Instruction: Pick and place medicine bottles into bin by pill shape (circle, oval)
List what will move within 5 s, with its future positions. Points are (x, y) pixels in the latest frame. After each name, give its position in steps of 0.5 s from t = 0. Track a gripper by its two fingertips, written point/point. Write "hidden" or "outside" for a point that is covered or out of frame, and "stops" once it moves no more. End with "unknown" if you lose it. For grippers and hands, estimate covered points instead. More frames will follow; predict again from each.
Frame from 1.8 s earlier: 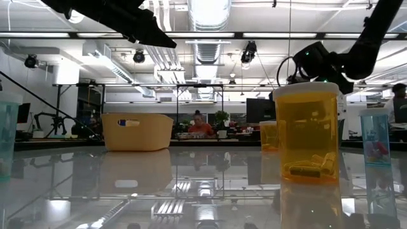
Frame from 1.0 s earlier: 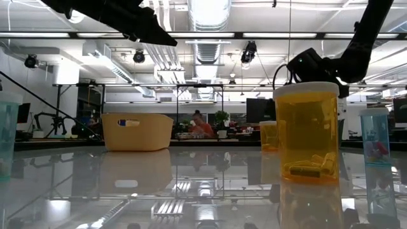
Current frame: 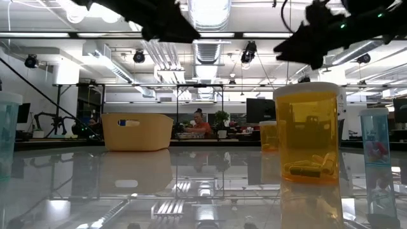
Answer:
small amber pill bottle: (270, 136) (270, 136) (270, 136) (270, 136) (270, 136) (270, 136) (270, 136) (270, 136) (258, 116) (237, 83) (193, 79)
robot's left gripper: (192, 42)/(199, 39) (230, 57)/(237, 54) (251, 67)/(259, 64) (262, 87)/(273, 85) (264, 109)/(274, 110) (264, 118)/(279, 120) (260, 126)/(274, 129) (264, 124)/(276, 126) (262, 111)/(271, 112) (233, 74)/(241, 75) (188, 69)/(196, 68)
robot's right gripper: (275, 48)/(277, 55) (293, 20)/(290, 28) outside/(303, 9) outside outside outside outside outside outside/(309, 0) outside/(308, 2) outside/(307, 6)

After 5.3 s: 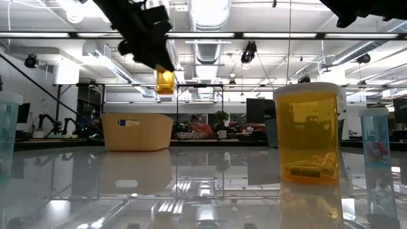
small amber pill bottle: (165, 80) (146, 92) hidden hidden hidden hidden hidden hidden hidden hidden hidden
robot's left gripper: (163, 71)/(170, 70) (147, 85)/(149, 84) (149, 109)/(152, 109) (150, 122)/(152, 122) (150, 121)/(153, 122) (155, 104)/(159, 103) (170, 52)/(173, 45) (182, 28)/(182, 19) (181, 32)/(181, 24) (178, 41)/(178, 35) (178, 41)/(179, 34)
robot's right gripper: outside/(307, 7) outside/(306, 8) (311, 0)/(306, 8) (311, 0)/(306, 8) (311, 0)/(306, 8) (311, 0)/(306, 8) (311, 18)/(305, 29) (312, 18)/(306, 34) (303, 20)/(300, 37) (303, 27)/(305, 46) (344, 43)/(350, 61)

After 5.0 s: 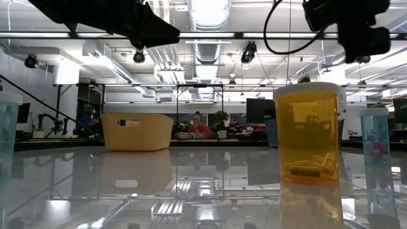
blue pill bottle: (376, 136) (376, 136) (376, 136) (377, 136) (376, 133) (330, 100) (259, 71) (207, 69) (175, 78) hidden hidden
robot's left gripper: (178, 41)/(179, 34) (178, 41)/(179, 35) (178, 41)/(179, 34) (178, 40)/(179, 33) (178, 40)/(179, 33) (177, 40)/(178, 34) (168, 33)/(170, 30) (149, 32)/(152, 30) (139, 27)/(142, 24) stops
robot's right gripper: (344, 43)/(350, 61) outside/(406, 83) outside/(392, 123) outside/(376, 151) (391, 142)/(377, 143) (338, 107)/(332, 110) (253, 68)/(254, 70) (201, 66)/(203, 67) (175, 80)/(177, 81) (159, 99)/(162, 99) (161, 118)/(164, 118)

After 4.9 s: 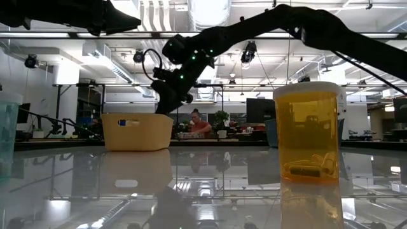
robot's left gripper: (138, 26)/(141, 23) (138, 26)/(141, 23) (138, 26)/(141, 23) (138, 26)/(141, 23) (140, 27)/(143, 24) (142, 29)/(144, 25) (146, 25)/(145, 11) (89, 17)/outside outside outside outside
robot's right gripper: (161, 115)/(164, 115) (161, 124)/(164, 124) (160, 124)/(165, 124) (166, 105)/(170, 106) (184, 64)/(187, 66) (214, 35)/(214, 40) (238, 27)/(237, 31) (240, 30)/(239, 33) (239, 37)/(237, 40) stops

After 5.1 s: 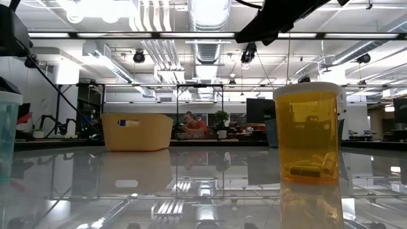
teal pill bottle: hidden hidden hidden (119, 46) (144, 44) (169, 41) (189, 39) (190, 39) (196, 46) (230, 70) (270, 97)
robot's left gripper: outside outside (40, 96)/(35, 92) (131, 51)/(130, 46) (171, 49)/(171, 46) (192, 50)/(193, 47) (193, 47)/(194, 44) (193, 46)/(194, 43) (190, 50)/(194, 43) (183, 47)/(186, 41) (182, 48)/(185, 44)
robot's right gripper: (239, 37)/(237, 40) (239, 37)/(237, 40) (233, 33)/(232, 36) (209, 44)/(209, 49) (191, 26)/(191, 37) (184, 22)/(183, 33) (184, 25)/(183, 33) (184, 26)/(183, 32) (187, 30)/(187, 36) (214, 69)/(216, 72) (264, 95)/(268, 96)

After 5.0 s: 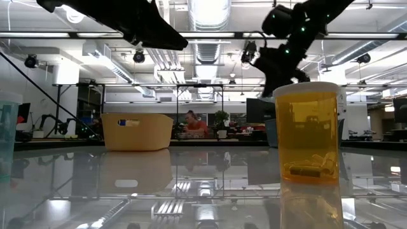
robot's left gripper: (182, 48)/(185, 44) (179, 43)/(183, 43) (174, 38)/(178, 38) (174, 38)/(178, 39) (174, 38)/(179, 39) (174, 39)/(179, 38) (177, 33)/(182, 28) (180, 1)/outside outside outside outside
robot's right gripper: (264, 95)/(268, 96) (302, 106)/(307, 105) (312, 123)/(317, 121) (315, 129)/(320, 127) (314, 130)/(322, 126) (306, 111)/(315, 109) (291, 75)/(298, 77) (286, 57)/(289, 62) (285, 46)/(283, 53) (302, 22)/(294, 32) outside/(309, 3)

